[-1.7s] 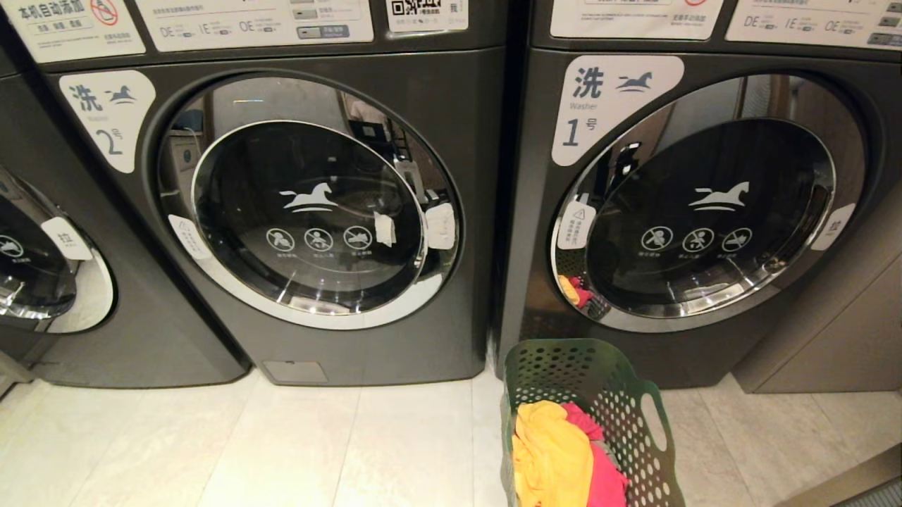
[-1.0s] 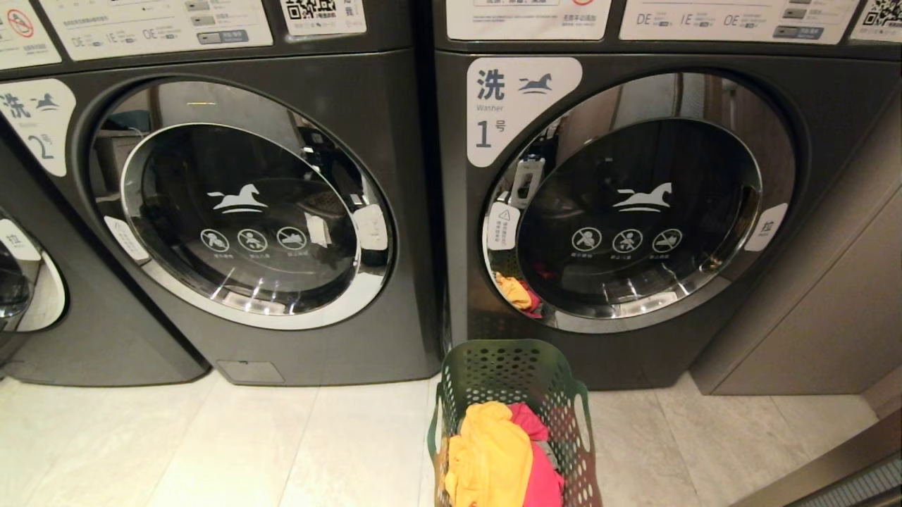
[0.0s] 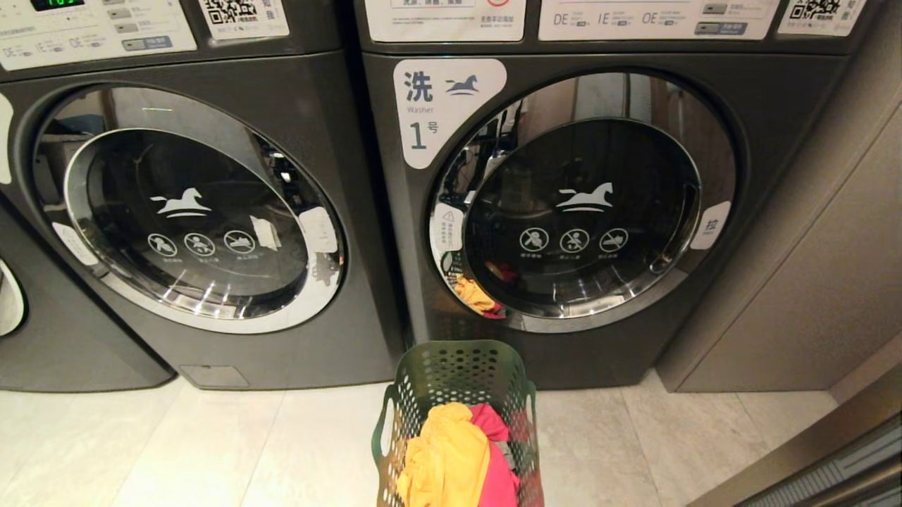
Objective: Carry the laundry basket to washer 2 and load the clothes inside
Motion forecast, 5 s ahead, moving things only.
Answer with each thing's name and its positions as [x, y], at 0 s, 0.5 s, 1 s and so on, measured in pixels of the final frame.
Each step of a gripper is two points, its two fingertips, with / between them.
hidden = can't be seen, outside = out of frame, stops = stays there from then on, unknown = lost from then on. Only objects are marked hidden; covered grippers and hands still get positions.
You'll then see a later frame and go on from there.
round chrome-rimmed washer door: [187, 210] [180, 211] [172, 212] [103, 254] [87, 263] stops
robot's left gripper: outside outside outside outside outside outside outside [27, 442]/[95, 429] [83, 334]/[157, 312] [80, 313]/[135, 300] [127, 300]/[170, 301]

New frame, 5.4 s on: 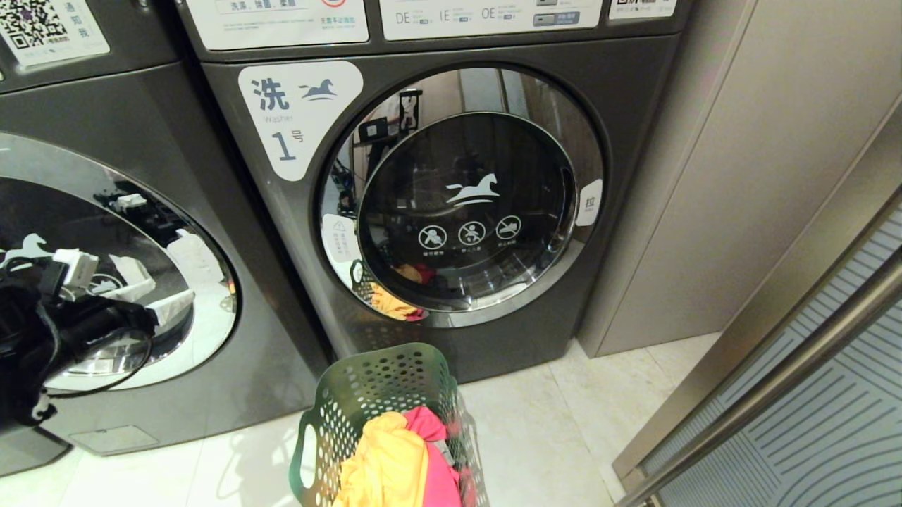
robot's left gripper: [156, 288]/[196, 297] [165, 280]/[203, 290] [170, 268]/[206, 279] [184, 262]/[218, 273] [203, 264]/[234, 276] [196, 269]/[225, 283] [196, 268]/[222, 282] [206, 263]/[230, 277] [225, 273]/[239, 292] [238, 283]/[243, 308] [201, 292]/[209, 315]

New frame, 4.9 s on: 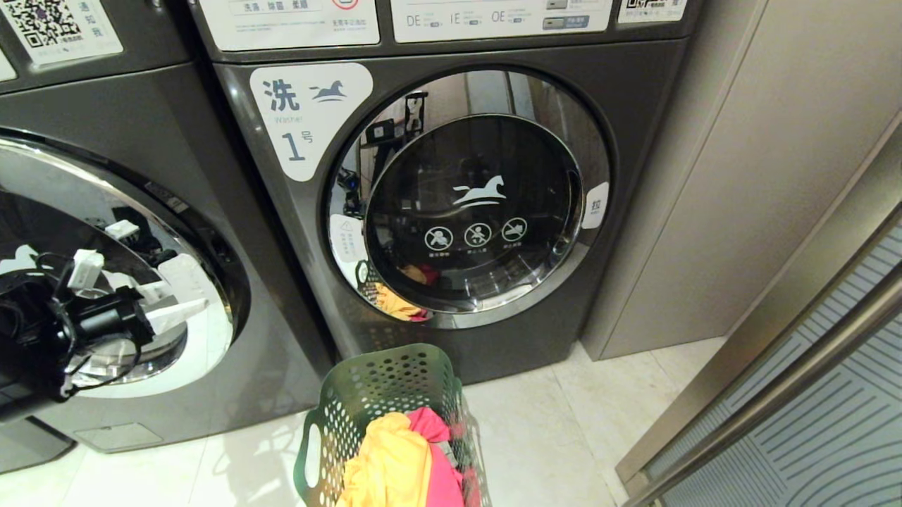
round chrome-rimmed washer door: [83, 270] [76, 279] [67, 290] [61, 299] [54, 311] [50, 322] [50, 328] [37, 355] [15, 395] [4, 415] [2, 422]
robot's left gripper: [219, 291]/[226, 314] [127, 298]/[142, 317] [91, 303]/[108, 325] [114, 287]/[134, 309] [42, 273]/[91, 273] outside outside outside outside outside outside

